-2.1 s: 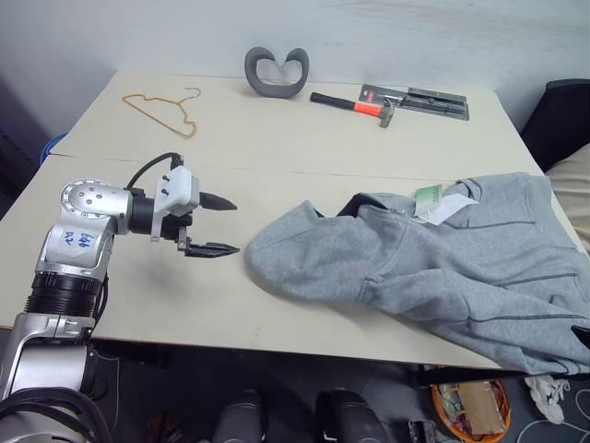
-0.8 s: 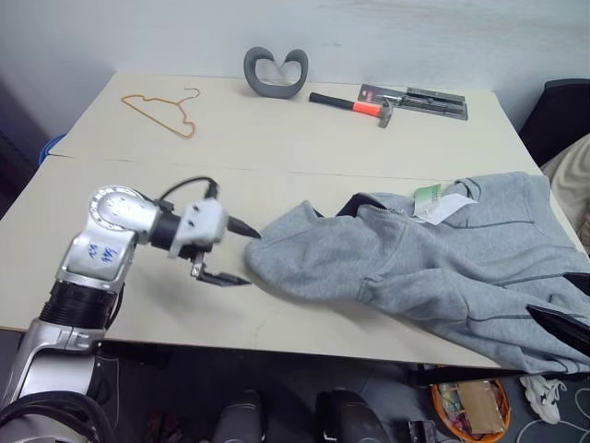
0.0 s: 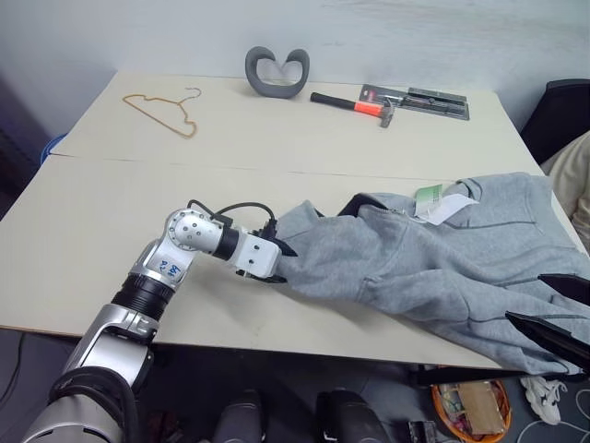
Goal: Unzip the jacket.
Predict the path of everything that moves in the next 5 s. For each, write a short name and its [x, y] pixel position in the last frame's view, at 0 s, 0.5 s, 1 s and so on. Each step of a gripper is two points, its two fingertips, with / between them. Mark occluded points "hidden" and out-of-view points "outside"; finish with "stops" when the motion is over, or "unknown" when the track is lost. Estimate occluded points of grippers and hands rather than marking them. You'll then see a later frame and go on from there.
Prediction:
gray hooded jacket: [454, 268] [441, 267] [391, 265] [326, 264] [278, 262] [273, 262] [276, 263] [276, 263] [277, 263] stops
green and white paper tags: [441, 204] [429, 203] [377, 200] [318, 196] [273, 194] [273, 193] [281, 192] [282, 192] [283, 192] [283, 192] [285, 206]
left gripper: [299, 256]/[288, 281] [271, 264]/[268, 272] [206, 255]/[204, 264] [147, 247]/[145, 256] [100, 242]/[100, 257] [96, 233]/[101, 271] [177, 188]/[185, 230] [235, 185]/[238, 223] [293, 183]/[290, 215] [307, 193]/[306, 199] [314, 220]/[313, 224]
right gripper: [537, 276]/[504, 314] [567, 293]/[535, 328] [580, 300]/[563, 339] [504, 272]/[485, 316] [425, 257]/[420, 308] [404, 247]/[398, 300] [368, 208]/[353, 259] [367, 197]/[346, 247] [366, 186]/[339, 234] [366, 192]/[340, 239] [373, 205]/[348, 251]

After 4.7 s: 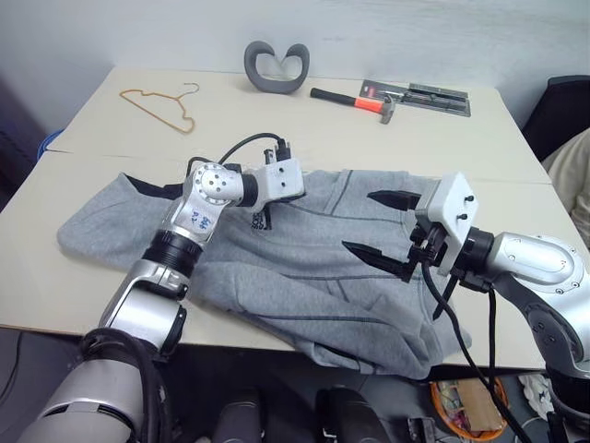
gray hooded jacket: [281, 263] [281, 264] [280, 264] [279, 264] [277, 264] [271, 262] [270, 262] [269, 262] stops
green and white paper tags: [282, 192] [287, 216] [286, 218] [283, 215] [279, 213] [274, 210] [272, 201] [270, 199] [269, 198] [273, 192] [282, 197]
left gripper: [307, 191]/[306, 195] [319, 239]/[318, 243] [322, 233]/[318, 260] [279, 197]/[280, 230] [230, 195]/[225, 224] [243, 197]/[238, 226] [229, 201]/[225, 229] [224, 200]/[219, 229] [225, 198]/[221, 227] [226, 198]/[223, 227] [220, 209]/[220, 235]
right gripper: [366, 195]/[341, 243] [378, 212]/[353, 257] [381, 216]/[355, 261] [370, 231]/[350, 278] [301, 220]/[285, 265] [289, 216]/[283, 241] [267, 215]/[265, 242] [261, 218]/[261, 245] [251, 205]/[251, 233] [243, 202]/[242, 226] [247, 220]/[247, 225]

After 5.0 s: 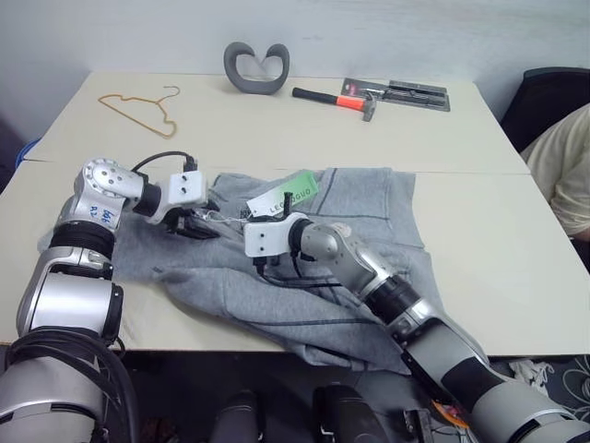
gray hooded jacket: [265, 261] [272, 262] [275, 263] [274, 263] [274, 263] [275, 263] [281, 264] [294, 262] [289, 260] [281, 258] [279, 258]
green and white paper tags: [282, 197] [280, 201] [279, 203] [278, 203] [277, 195] [286, 192] [329, 188] [366, 186] [342, 189] [314, 195] [313, 198]
left gripper: [220, 209]/[220, 235] [223, 211]/[226, 237] [224, 213]/[229, 237] [222, 213]/[229, 237] [223, 213]/[229, 237] [223, 213]/[229, 237] [229, 212]/[238, 236] [234, 211]/[241, 236] [201, 200]/[206, 233] [228, 185]/[225, 225] [252, 192]/[242, 228]
right gripper: [247, 220]/[247, 225] [287, 204]/[286, 209] [294, 200]/[292, 212] [271, 208]/[268, 232] [251, 188]/[248, 210] [262, 195]/[259, 203] [313, 190]/[311, 194] [358, 188]/[356, 192] [338, 190]/[336, 194] [310, 193]/[309, 199] [313, 194]/[309, 204]

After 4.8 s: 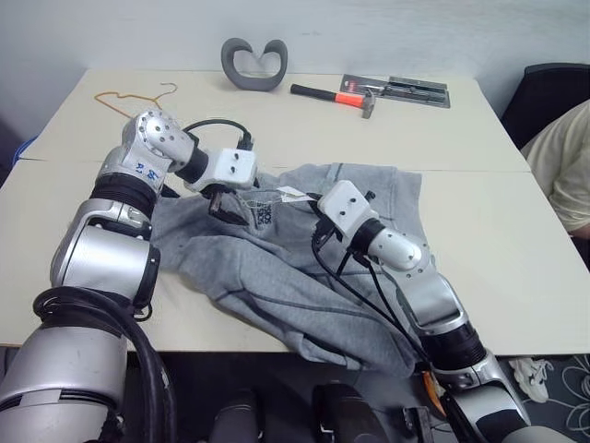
gray hooded jacket: [278, 258] [281, 258] [283, 258] [285, 260] [288, 262] [288, 271] [285, 287] [283, 288] [285, 282] stops
green and white paper tags: [313, 196] [315, 202] [316, 208] [318, 210] [320, 212] [314, 222] [308, 243] [310, 242] [312, 239] [308, 233] [305, 214]
left gripper: [260, 186]/[250, 224] [240, 201]/[230, 233] [222, 217]/[212, 246] [214, 242]/[203, 274] [206, 264]/[197, 291] [196, 292]/[192, 299] [200, 296]/[194, 314] [209, 261]/[199, 304] [240, 213]/[232, 249] [234, 225]/[222, 262] [239, 230]/[226, 267]
right gripper: [307, 194]/[306, 200] [323, 194]/[314, 209] [343, 206]/[330, 229] [380, 259]/[381, 297] [403, 302]/[415, 337] [421, 317]/[423, 327] [407, 309]/[410, 332] [359, 248]/[355, 291] [295, 228]/[288, 263] [291, 222]/[282, 251] [304, 212]/[300, 232]

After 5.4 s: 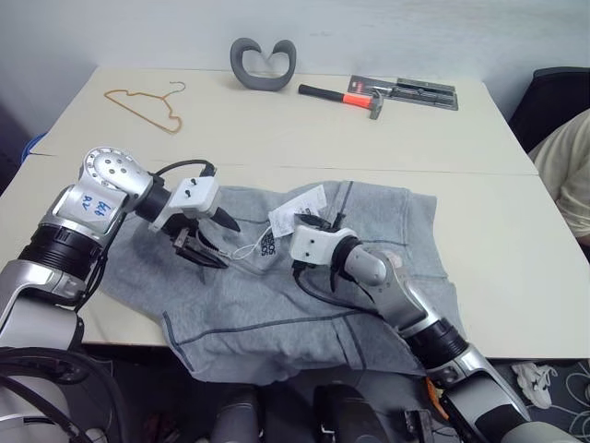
green and white paper tags: [298, 211] [289, 211] [282, 210] [279, 205] [287, 204] [329, 224] [331, 223] [322, 215] [322, 216] [332, 226] [326, 222]
left gripper: [241, 231]/[229, 267] [239, 227]/[229, 263] [238, 224]/[229, 260] [236, 229]/[227, 265] [231, 246]/[224, 281] [237, 250]/[240, 270] [237, 248]/[240, 266] [215, 234]/[210, 249] [232, 251]/[227, 266] [242, 249]/[236, 266] [235, 252]/[230, 268]
right gripper: [294, 214]/[292, 233] [279, 211]/[277, 233] [278, 202]/[274, 228] [276, 196]/[272, 218] [282, 215]/[280, 221] [331, 222]/[328, 228] [338, 221]/[336, 227] [326, 217]/[324, 222] [328, 216]/[326, 222] [342, 224]/[337, 231] [419, 224]/[416, 230]

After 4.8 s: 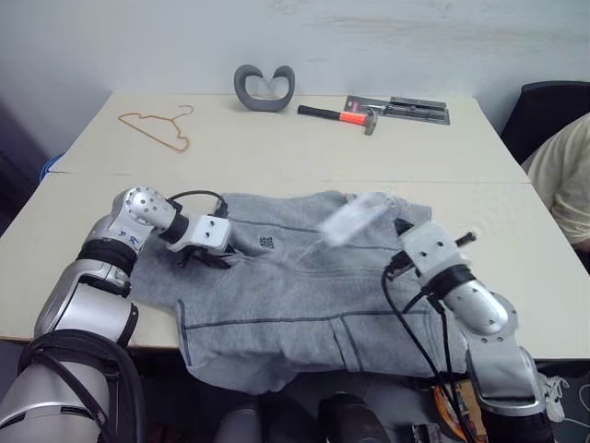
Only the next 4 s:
gray hooded jacket: [290, 285] [286, 287] [289, 284] [286, 284] [287, 284] [293, 284] [303, 285] [320, 285] [327, 284]
green and white paper tags: [352, 220] [287, 225] [291, 223] [286, 224] [295, 220] [353, 212] [467, 208] [558, 218] [583, 209]
right gripper: [397, 219]/[395, 224] [453, 231]/[447, 238] [313, 229]/[313, 249] [264, 224]/[272, 249] [268, 227]/[272, 237] [368, 211]/[367, 217] [490, 212]/[487, 217] [572, 223]/[571, 229] outside

